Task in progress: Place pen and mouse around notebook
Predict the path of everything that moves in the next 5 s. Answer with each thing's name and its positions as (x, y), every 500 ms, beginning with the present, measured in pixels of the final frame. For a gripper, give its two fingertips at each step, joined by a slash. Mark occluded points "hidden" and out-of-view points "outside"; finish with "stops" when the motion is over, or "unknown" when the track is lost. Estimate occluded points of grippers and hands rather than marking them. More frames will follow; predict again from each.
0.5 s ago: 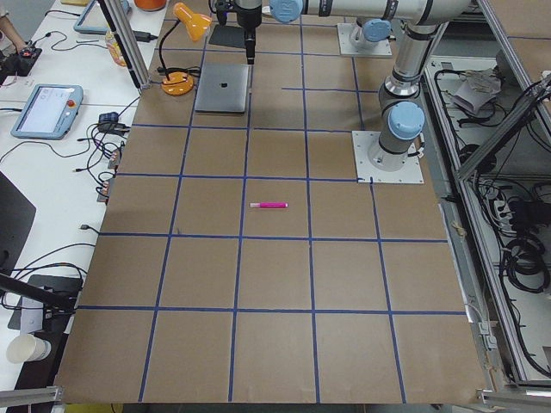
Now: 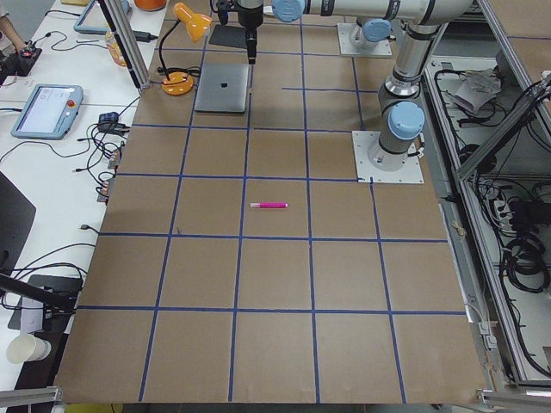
pink pen: (269, 205) (269, 205) (269, 205) (269, 205) (269, 205) (269, 204) (269, 203) (268, 201) (261, 188) (254, 138) (253, 105)
right gripper: (252, 65)/(252, 60) (257, 94)/(256, 89) (261, 125)/(261, 119) (268, 176)/(267, 169) (271, 205)/(271, 197) (271, 211)/(271, 204) (271, 209)/(271, 203) (270, 206)/(270, 201) (263, 193)/(264, 188) (256, 142)/(257, 138) (256, 108)/(255, 104)

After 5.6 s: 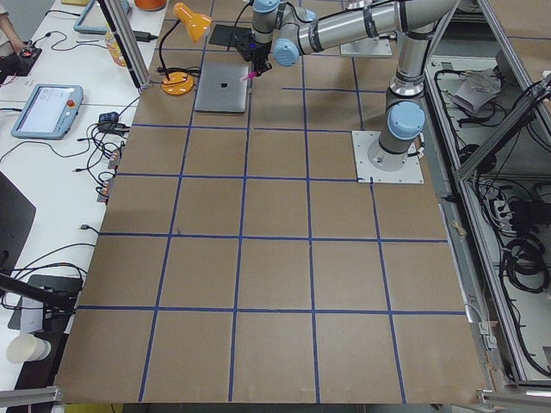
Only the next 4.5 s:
pink pen: (254, 74) (262, 77) (270, 80) (273, 83) (271, 86) stops
right gripper: (259, 76)/(257, 72) (266, 78)/(263, 76) (272, 81)/(269, 80) (275, 81)/(272, 81) (275, 81)/(270, 81) (274, 80)/(269, 80) (273, 76)/(268, 77) (269, 74)/(264, 74) (264, 73)/(261, 71) (264, 66)/(262, 63)

